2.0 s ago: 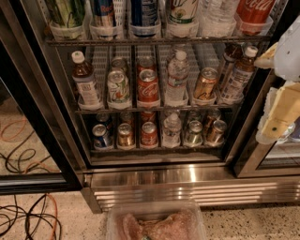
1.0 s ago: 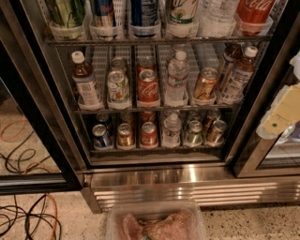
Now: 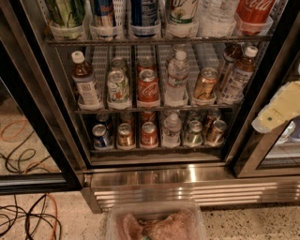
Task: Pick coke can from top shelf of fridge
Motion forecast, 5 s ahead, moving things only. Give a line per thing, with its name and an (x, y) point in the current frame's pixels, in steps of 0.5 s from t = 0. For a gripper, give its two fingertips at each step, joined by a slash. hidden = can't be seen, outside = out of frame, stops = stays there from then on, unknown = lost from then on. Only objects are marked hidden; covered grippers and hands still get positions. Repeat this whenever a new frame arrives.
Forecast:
gripper: (256, 127)/(297, 75) (245, 108)/(282, 75) (239, 89)/(269, 71) (236, 84)/(265, 69) (235, 78)/(262, 65) (236, 70)/(259, 60) (236, 63)/(255, 55) (236, 52)/(255, 47) (237, 41)/(257, 37) (235, 32)/(256, 30) (235, 26)/(257, 25)

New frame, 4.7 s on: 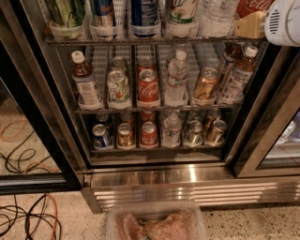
gripper: (235, 29)/(255, 28) (236, 24)/(257, 24) (237, 20)/(259, 20) (237, 16)/(259, 16) (236, 12)/(260, 13) (236, 8)/(260, 9) (236, 7)/(259, 8) (236, 6)/(258, 7) (236, 5)/(257, 7) stops

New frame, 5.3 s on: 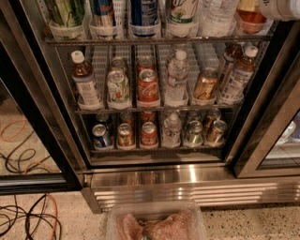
red coke can: (256, 8) (257, 7) (258, 5) (263, 1) hidden (277, 2) (278, 9) (278, 19) (269, 39) (249, 65) (230, 90)
gripper: (238, 3)/(257, 5) (238, 2)/(258, 4) (240, 0)/(260, 1) outside outside outside (255, 0)/(292, 4) (255, 11)/(292, 19) (245, 29)/(283, 41) (226, 53)/(264, 67) (208, 78)/(245, 93)

